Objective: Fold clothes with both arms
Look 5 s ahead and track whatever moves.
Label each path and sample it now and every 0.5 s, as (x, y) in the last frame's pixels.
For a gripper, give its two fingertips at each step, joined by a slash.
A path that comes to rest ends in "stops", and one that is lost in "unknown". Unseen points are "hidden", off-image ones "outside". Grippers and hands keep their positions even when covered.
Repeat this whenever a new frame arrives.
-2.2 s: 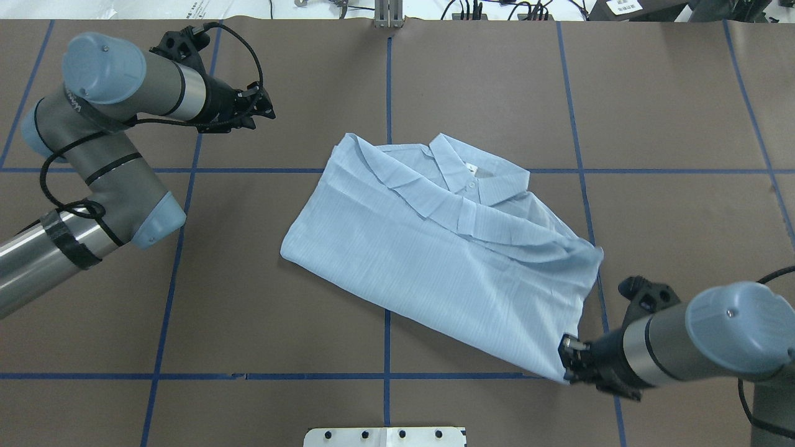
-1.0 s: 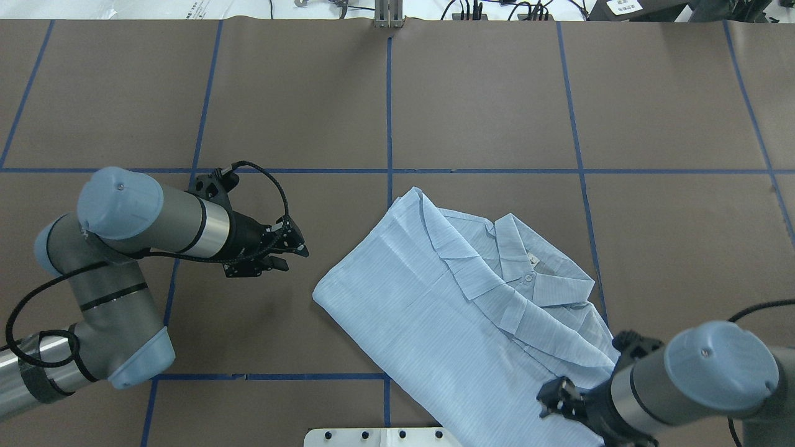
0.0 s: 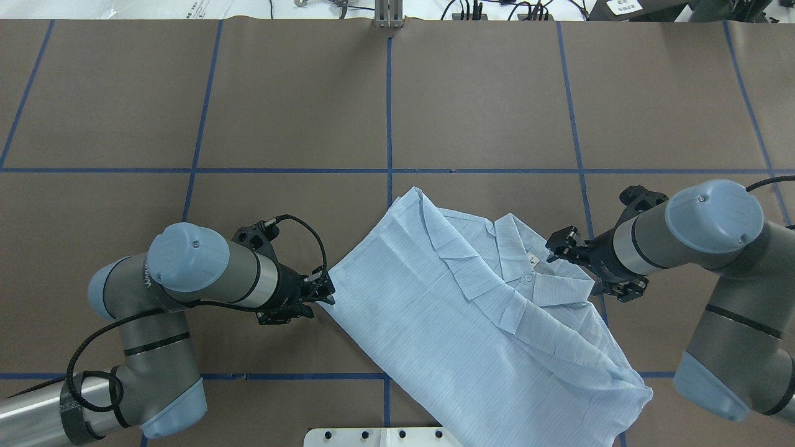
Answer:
light blue shirt: (481, 324) (481, 324) (457, 311) (432, 294) (413, 270) (400, 253) stops
robot's left gripper: (311, 312)/(331, 300) (316, 307)/(331, 298) (319, 273)/(319, 273) (300, 186)/(300, 186) (311, 120)/(311, 120) (300, 115)/(314, 108) (254, 131)/(276, 122) (225, 136)/(248, 129) (219, 140)/(242, 133) stops
robot's right gripper: (551, 259)/(592, 289) (554, 260)/(595, 290) (555, 260)/(596, 289) (552, 259)/(593, 288) (538, 248)/(579, 276) (504, 238)/(545, 265) (449, 279)/(495, 299) (431, 331)/(481, 323) (433, 342)/(476, 315) (437, 342)/(476, 312) (442, 339)/(481, 310)

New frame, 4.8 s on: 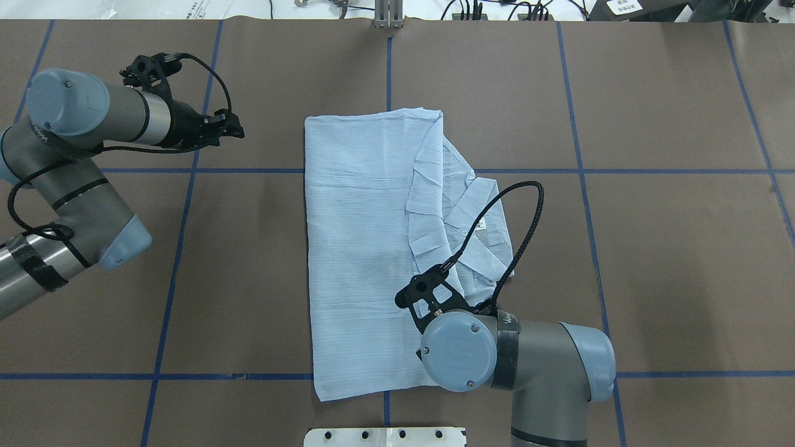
robot's left gripper: (219, 140)/(242, 133) (221, 139)/(244, 132) (224, 135)/(247, 128) (226, 132)/(249, 124) (216, 133)/(240, 126) (209, 135)/(232, 127) stops
robot's right gripper: (439, 341)/(478, 311) (459, 333)/(498, 305) (513, 338)/(554, 311) (529, 343)/(572, 317) (479, 320)/(523, 298) (463, 296)/(505, 277) (499, 276)/(541, 256) (535, 276)/(577, 257) (492, 275)/(540, 271) (446, 314)/(490, 337) (447, 321)/(480, 356)

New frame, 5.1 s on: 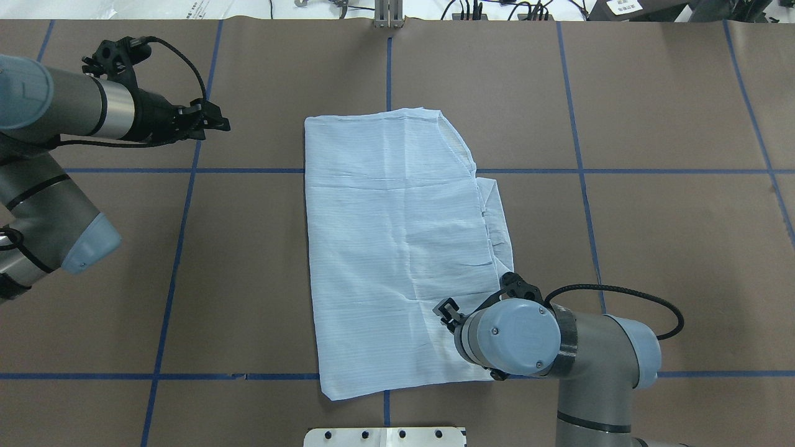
robot's left gripper: (205, 134)/(228, 126) (206, 134)/(229, 126) (207, 133)/(230, 125) (207, 133)/(230, 125) (205, 132)/(229, 124) (207, 132)/(231, 123) (243, 188)/(265, 172) (275, 303)/(296, 282) (297, 377)/(318, 356) (309, 389)/(330, 367) (316, 389)/(336, 369)
robot's right gripper: (448, 322)/(480, 357) (459, 328)/(490, 365) (461, 342)/(493, 382) (461, 347)/(490, 384) (467, 357)/(479, 374) (470, 360)/(470, 361) stops

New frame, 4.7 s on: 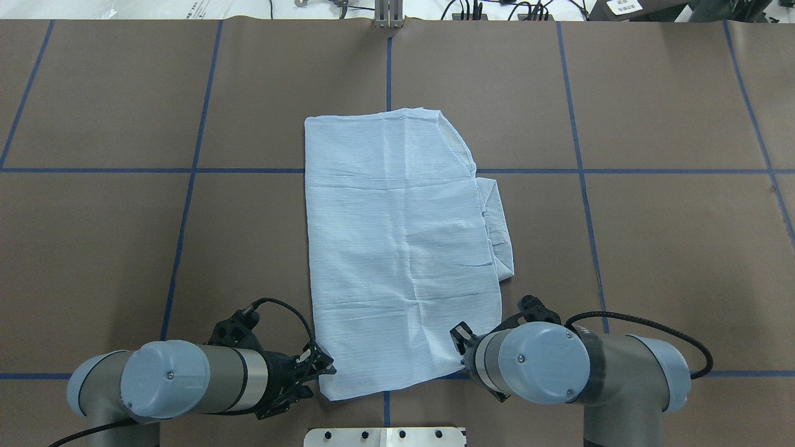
light blue shirt: (401, 253) (401, 253) (401, 251) (401, 234) (399, 208) (397, 195) (395, 182) (394, 175) stops
robot's left gripper: (311, 389)/(332, 368) (319, 389)/(338, 369) (332, 378)/(332, 377) (335, 336)/(335, 336) (321, 237)/(321, 237) (320, 182)/(320, 182) (317, 136)/(317, 136) (310, 113)/(311, 113) (308, 102)/(311, 98) (291, 94)/(303, 80) (274, 93)/(290, 79)
robot's right gripper: (468, 361)/(468, 361) (467, 361)/(467, 361) (466, 360)/(466, 360) (467, 328)/(467, 329) (471, 254)/(471, 255) (458, 190)/(458, 190) (434, 126)/(434, 126) (432, 109)/(432, 109) (433, 110)/(433, 110) (438, 86)/(445, 95) (447, 74)/(471, 96)

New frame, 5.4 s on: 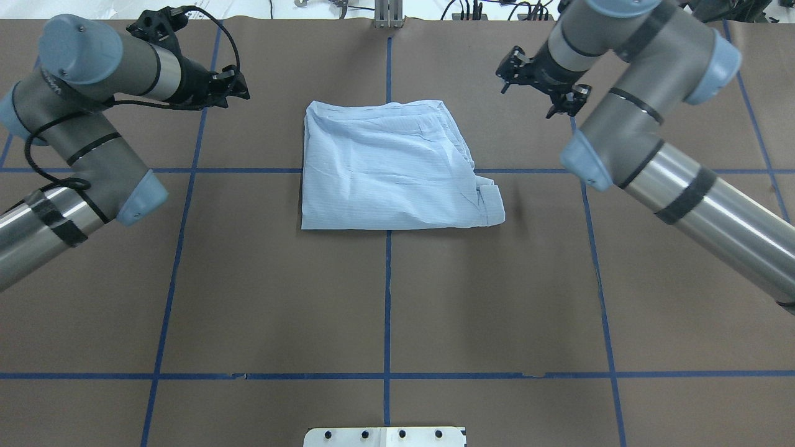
robot's left gripper: (226, 102)/(246, 95) (118, 94)/(144, 96) outside/(27, 133) outside outside outside outside outside stops
robot's right gripper: (509, 91)/(550, 113) (644, 104)/(692, 110) (758, 119)/outside outside outside outside outside outside outside stops

